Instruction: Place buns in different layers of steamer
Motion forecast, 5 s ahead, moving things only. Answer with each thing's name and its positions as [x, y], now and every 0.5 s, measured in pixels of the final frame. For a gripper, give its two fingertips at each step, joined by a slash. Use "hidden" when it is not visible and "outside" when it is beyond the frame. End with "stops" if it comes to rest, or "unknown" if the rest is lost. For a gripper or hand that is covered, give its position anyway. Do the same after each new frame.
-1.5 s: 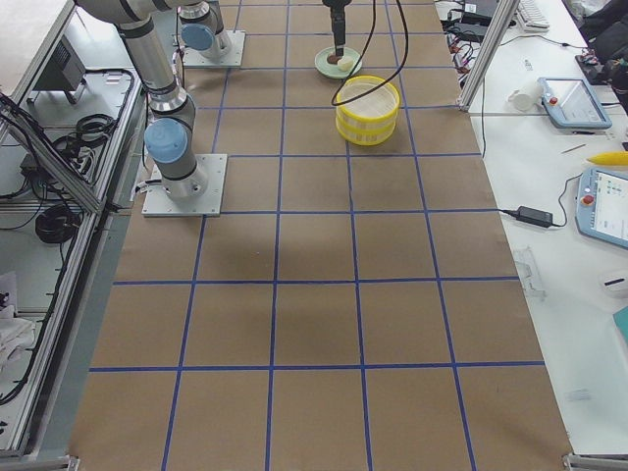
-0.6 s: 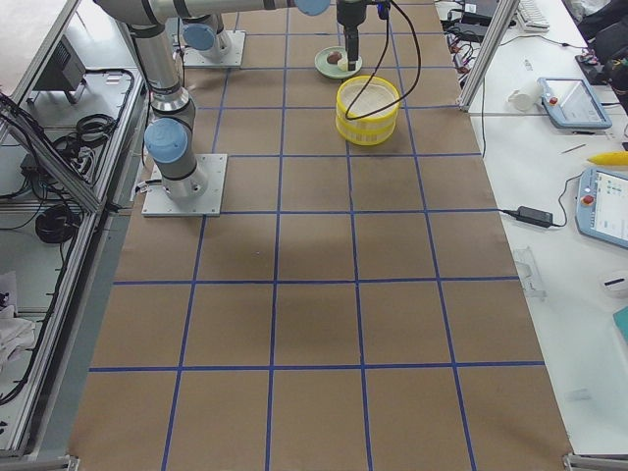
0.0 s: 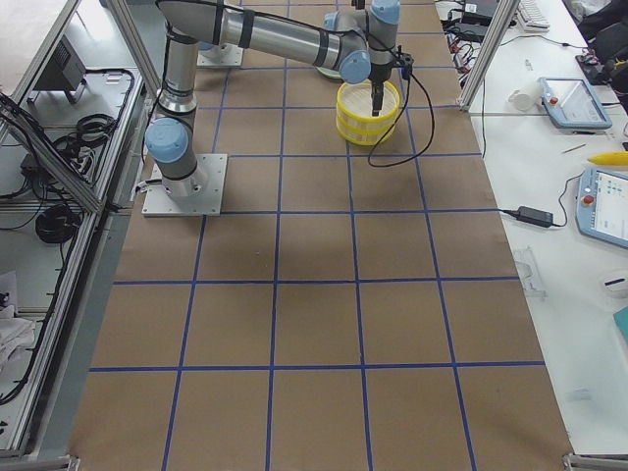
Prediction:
yellow steamer layer: [368, 102] [368, 102] [368, 102] [368, 100] [369, 97] [366, 94] [358, 92] [353, 91] stops
robot's left gripper: [349, 3]/[354, 17] [356, 29]/[360, 42] [352, 43]/[358, 55] [349, 52]/[354, 61] [345, 57]/[350, 65] [345, 60]/[348, 66] [351, 58]/[352, 59] [367, 48]/[368, 49] [379, 63]/[380, 63] [376, 87]/[377, 88] [372, 96]/[374, 97]
robot's right gripper: [374, 93]/[375, 111] [370, 108]/[371, 125] [369, 112]/[369, 126] [369, 120]/[369, 123] [370, 119]/[370, 120] [370, 109]/[370, 110] [361, 105]/[361, 107] [358, 112]/[359, 113] stops

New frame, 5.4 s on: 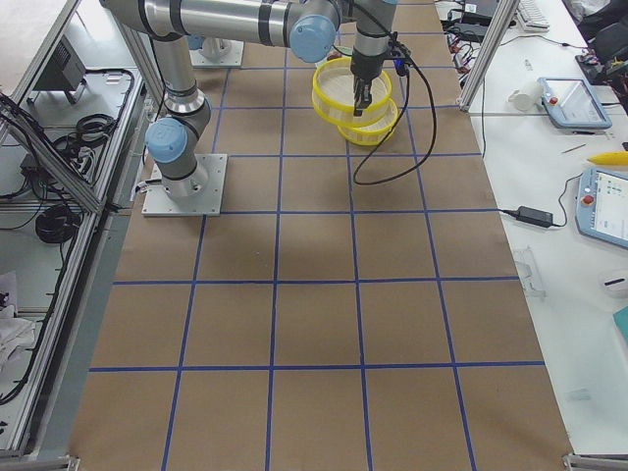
yellow steamer layer: [352, 92] [353, 90] [354, 87] [362, 85] [371, 85] [369, 92] [367, 98] stops
robot's left gripper: [369, 91]/[377, 94] [369, 90]/[377, 92] [369, 68]/[376, 74] [362, 45]/[364, 56] [350, 39]/[347, 51] [337, 48]/[333, 60] [336, 52]/[332, 63] [337, 56]/[336, 59] [346, 50]/[346, 52] [354, 46]/[355, 47] [356, 44]/[357, 46]
robot's right gripper: [357, 113]/[358, 115] [357, 112]/[358, 114] [357, 109]/[358, 111] [363, 98]/[363, 100] [376, 100]/[376, 101] [372, 111]/[372, 112] [369, 115]/[370, 116] stops

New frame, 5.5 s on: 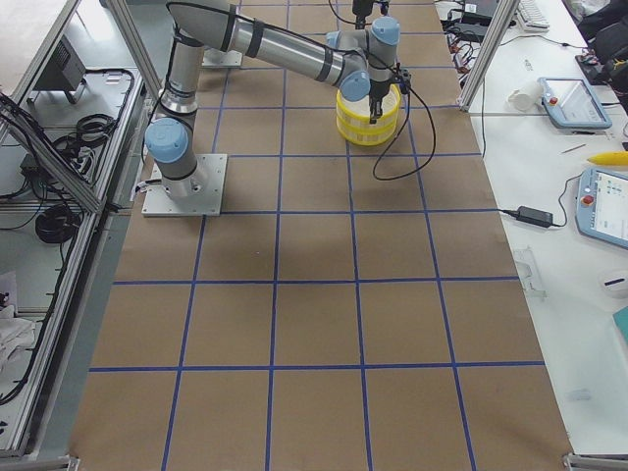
robot's left gripper: [356, 45]/[356, 46] [357, 45]/[357, 47] [357, 45]/[357, 46] [357, 45]/[357, 46] [358, 43]/[358, 44] [359, 35]/[359, 37] stops

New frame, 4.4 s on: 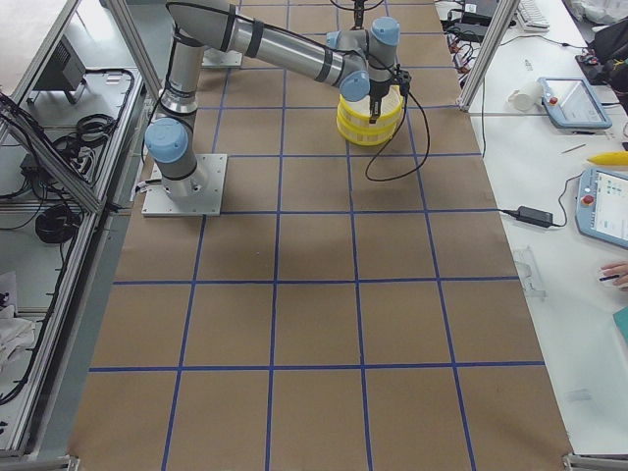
brown bun: hidden hidden hidden hidden hidden hidden [370, 46] [370, 61] [371, 80] [374, 87] [377, 94]
robot's left gripper: [356, 32]/[357, 34] [356, 32]/[357, 34] [356, 33]/[357, 34] [356, 33]/[357, 34] [356, 33]/[357, 34] [361, 31]/[361, 33] [373, 37]/[373, 38] [372, 57]/[372, 58] [374, 78]/[374, 80] [373, 76]/[374, 81] [373, 73]/[375, 79]
robot's right gripper: [372, 121]/[372, 122] [371, 121]/[371, 123] [370, 122]/[370, 123] [370, 122]/[370, 124] [371, 111]/[371, 124] [366, 84]/[367, 102] [351, 60]/[353, 78] stops

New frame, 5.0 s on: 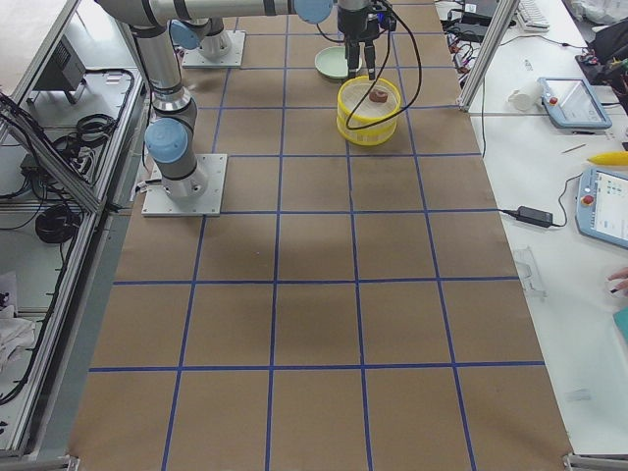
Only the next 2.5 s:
robot's left gripper: [373, 73]/[375, 79] [372, 50]/[373, 59] [359, 7]/[363, 17] outside outside outside

